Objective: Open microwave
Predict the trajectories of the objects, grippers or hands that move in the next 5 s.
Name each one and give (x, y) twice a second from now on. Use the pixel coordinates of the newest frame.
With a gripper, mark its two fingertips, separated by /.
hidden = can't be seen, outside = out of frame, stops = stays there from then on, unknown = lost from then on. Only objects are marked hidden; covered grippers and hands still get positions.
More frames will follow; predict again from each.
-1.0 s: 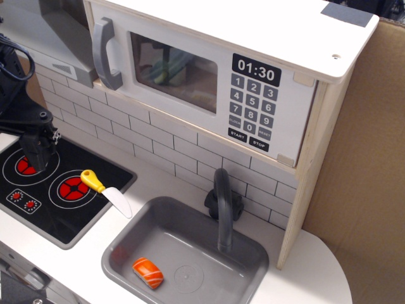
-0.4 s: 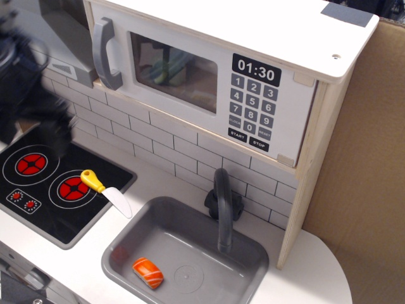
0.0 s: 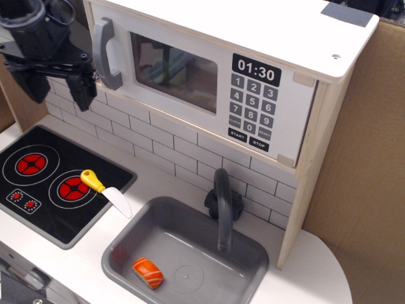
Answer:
white microwave door: (198, 84) (198, 84) (198, 84) (198, 84) (198, 84) (195, 87) (189, 91) stops
black robot gripper: (38, 102)/(84, 110) (63, 86)/(105, 95) (74, 81)/(107, 89) (81, 78)/(104, 84) (87, 75)/(101, 80) (68, 84)/(88, 90) (34, 96)/(66, 104) (0, 92)/(18, 100) (2, 48)/(52, 49) outside outside

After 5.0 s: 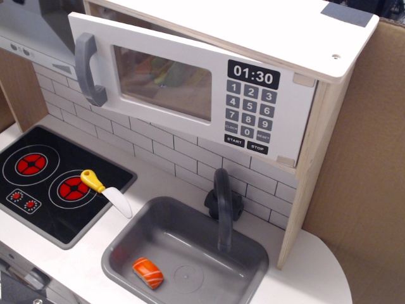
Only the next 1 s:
white microwave door: (189, 91) (186, 95) (172, 118)

